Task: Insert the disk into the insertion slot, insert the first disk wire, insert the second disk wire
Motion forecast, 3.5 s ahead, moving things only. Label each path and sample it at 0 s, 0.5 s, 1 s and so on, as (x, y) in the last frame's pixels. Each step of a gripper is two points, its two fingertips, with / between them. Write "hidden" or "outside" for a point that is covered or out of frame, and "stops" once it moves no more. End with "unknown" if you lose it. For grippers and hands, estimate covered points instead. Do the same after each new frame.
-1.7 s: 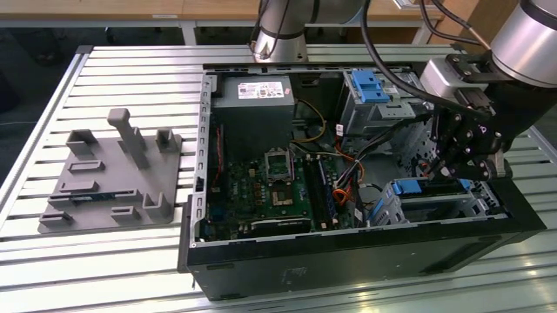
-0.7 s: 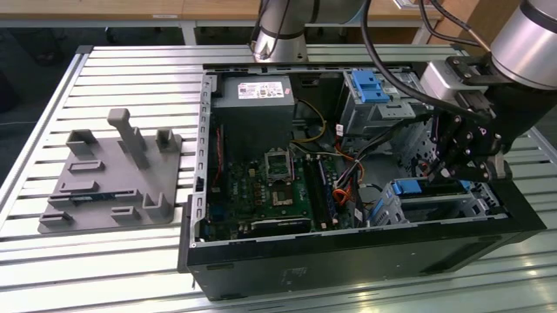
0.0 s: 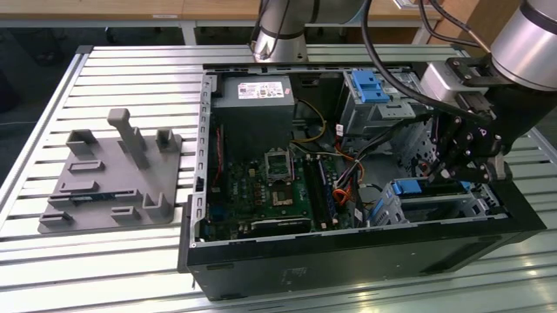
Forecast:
gripper: (433, 178)/(435, 181) (433, 179)/(434, 182) (433, 179)/(434, 182) (432, 180)/(434, 183) (432, 182)/(434, 185) (431, 178)/(436, 187) (436, 170)/(442, 181) (444, 159)/(450, 171)

